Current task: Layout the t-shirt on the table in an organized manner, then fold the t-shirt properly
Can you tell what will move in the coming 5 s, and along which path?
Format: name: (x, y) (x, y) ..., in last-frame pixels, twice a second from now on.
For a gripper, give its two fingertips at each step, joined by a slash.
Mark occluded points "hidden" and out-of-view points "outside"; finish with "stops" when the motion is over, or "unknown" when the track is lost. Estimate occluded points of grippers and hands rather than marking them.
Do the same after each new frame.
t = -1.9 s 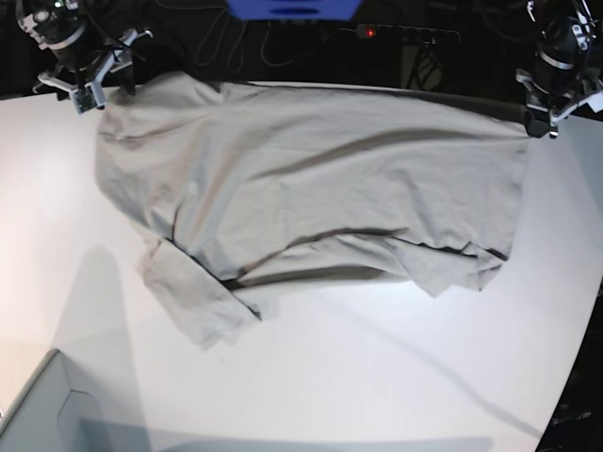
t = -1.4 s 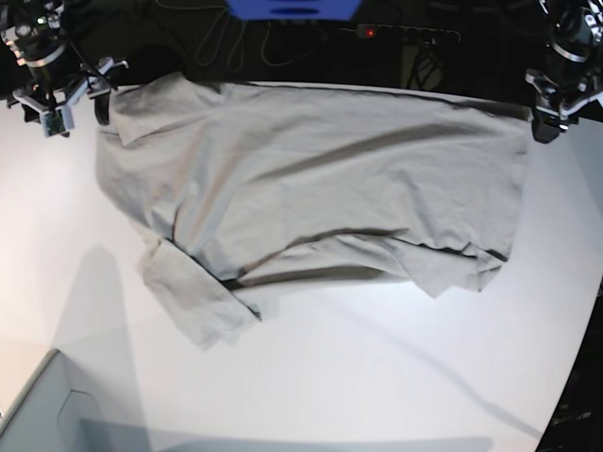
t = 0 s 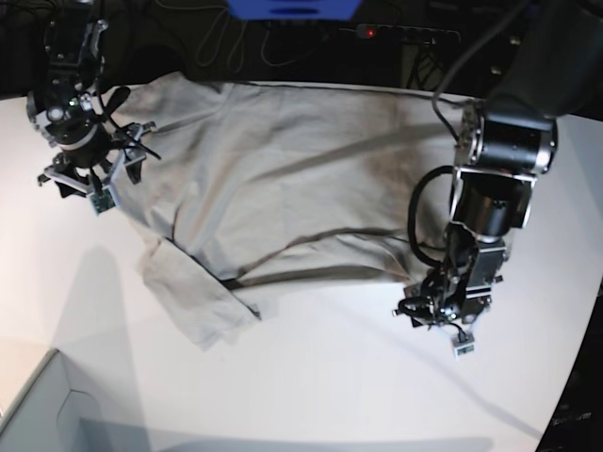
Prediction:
light grey t-shirt: (301, 192) (301, 192) (301, 192) (301, 192) (302, 193) (307, 196) (313, 201) (318, 204) (321, 204) (327, 202) (341, 195)
robot's left gripper: (459, 296)/(429, 305) (459, 299)/(429, 307) (438, 299)/(418, 303) (444, 285)/(409, 291) (430, 287)/(428, 288) (447, 338)/(445, 339) (477, 379)/(475, 380) (501, 356)/(492, 360) (489, 342)/(467, 358) (469, 230)/(447, 242) (481, 226)/(458, 238)
robot's right gripper: (135, 179)/(103, 194) (136, 179)/(103, 194) (136, 179)/(103, 194) (136, 179)/(103, 194) (136, 180)/(103, 194) (135, 180)/(103, 195) (138, 179)/(105, 194) (140, 174)/(107, 188) (153, 184)/(123, 195) (152, 142)/(121, 154) (167, 170)/(132, 188)

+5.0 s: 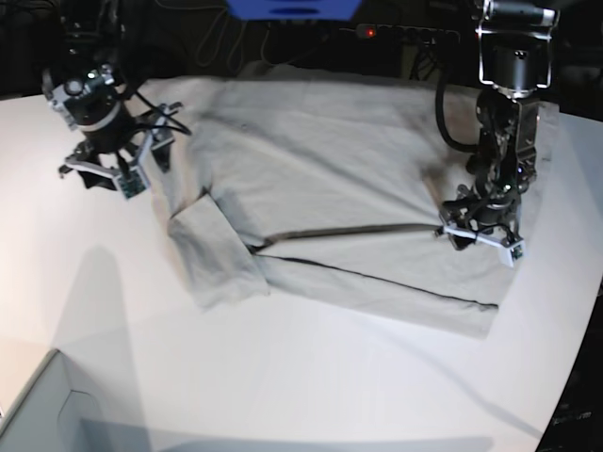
robot's left gripper: (481, 226)/(458, 238) (481, 225)/(459, 237) (481, 225)/(459, 237) (481, 225)/(459, 237) (481, 225)/(459, 237) (481, 225)/(459, 237) (482, 225)/(460, 237) (483, 223)/(460, 234) (483, 222)/(460, 234) (479, 232)/(455, 243) (499, 255)/(477, 269)
robot's right gripper: (167, 170)/(132, 188) (214, 196)/(182, 214) (218, 190)/(186, 208) (223, 189)/(194, 206) (219, 198)/(198, 210) (208, 212)/(207, 213) (156, 300)/(154, 300) (155, 391)/(153, 392) (171, 388)/(169, 389) (167, 353)/(135, 364) (195, 235)/(166, 247)

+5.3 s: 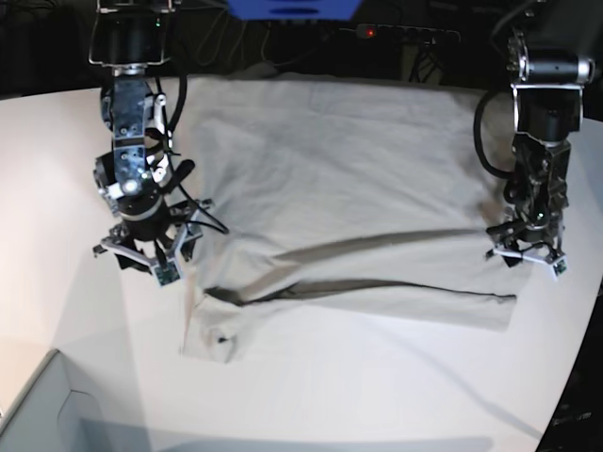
light grey t-shirt: (345, 200) (350, 199) (355, 198) (357, 198) (351, 197) (343, 196) (345, 196) (351, 196) (354, 195) (350, 189) (350, 187)
robot's left gripper: (532, 241)/(511, 254) (549, 225)/(529, 237) (549, 224)/(529, 237) (549, 224)/(529, 237) (546, 224)/(526, 237) (540, 225)/(520, 238) (525, 248)/(502, 261) (528, 261)/(505, 273) (528, 230)/(506, 243) (520, 210)/(497, 220) (532, 269)/(512, 285)
robot's right gripper: (185, 257)/(155, 268) (194, 250)/(165, 259) (196, 269)/(168, 277) (210, 250)/(182, 258) (153, 249)/(126, 251) (154, 194)/(125, 200) (182, 229)/(150, 237) (198, 257)/(168, 267) (229, 227)/(201, 239) (213, 203)/(184, 215) (215, 210)/(184, 222)

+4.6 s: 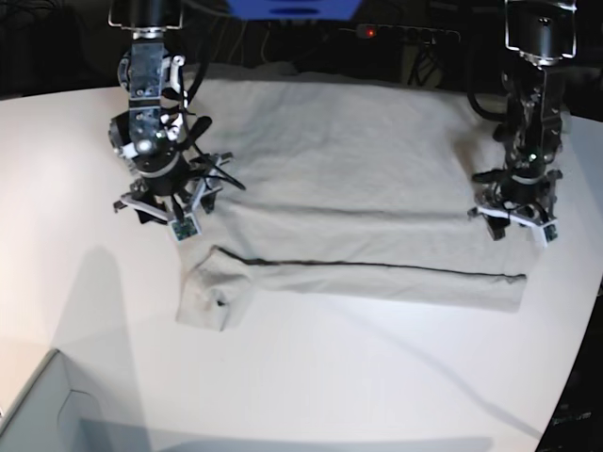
robot's left gripper: (520, 224)/(497, 234) (526, 262)/(506, 279) (524, 263)/(508, 283) (537, 227)/(522, 247) (539, 209)/(523, 228) (540, 246)/(529, 269) (524, 246)/(514, 269) (522, 257)/(512, 280) (517, 266)/(517, 267) (524, 320)/(524, 321) (524, 311)/(513, 341)
robot's right gripper: (208, 209)/(178, 221) (212, 208)/(182, 220) (213, 203)/(183, 215) (214, 196)/(183, 208) (215, 159)/(185, 172) (212, 145)/(182, 158) (211, 146)/(182, 159) (211, 146)/(182, 159) (206, 146)/(177, 159) (203, 147)/(174, 160) (203, 151)/(174, 164)

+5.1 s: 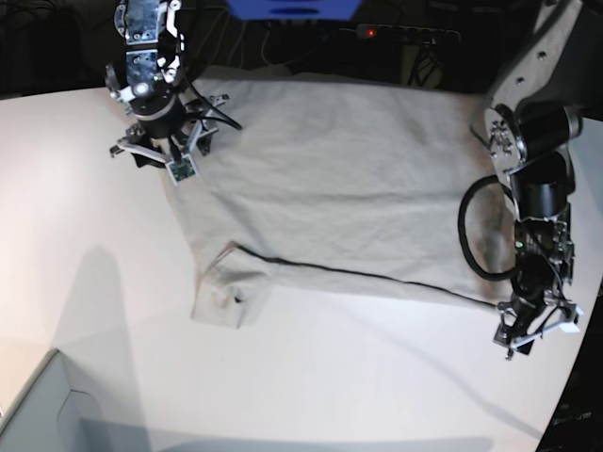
robot's left gripper: (524, 311)/(512, 343) (525, 246)/(513, 277) (535, 207)/(522, 236) (535, 208)/(522, 237) (535, 208)/(522, 237) (535, 208)/(522, 237) (535, 208)/(522, 237) (535, 208)/(522, 236) (536, 207)/(523, 236) (556, 204)/(543, 232) (557, 206)/(544, 235)
robot's right gripper: (203, 152)/(174, 165) (202, 227)/(172, 242) (240, 242)/(214, 261) (261, 246)/(237, 267) (261, 246)/(242, 264) (252, 255)/(246, 261) (249, 315)/(247, 316) (296, 313)/(292, 318) (252, 350)/(227, 368) (214, 259)/(192, 272) (216, 250)/(194, 263)

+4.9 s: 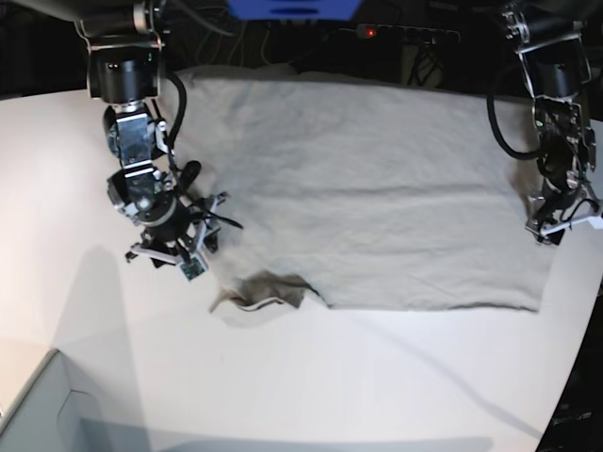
light grey t-shirt: (361, 194) (361, 194) (361, 194) (373, 193) (389, 190) (390, 189) (390, 189) (391, 190) (392, 190) (380, 192) (367, 194)
robot's right gripper: (212, 250)/(190, 263) (233, 283)/(199, 301) (244, 270)/(223, 281) (269, 260)/(267, 262) (317, 223)/(304, 242) (300, 262)/(283, 283) (258, 258)/(241, 274) (299, 224)/(285, 244) (285, 243)/(272, 256) (187, 272)/(172, 281) (139, 321)/(121, 325)

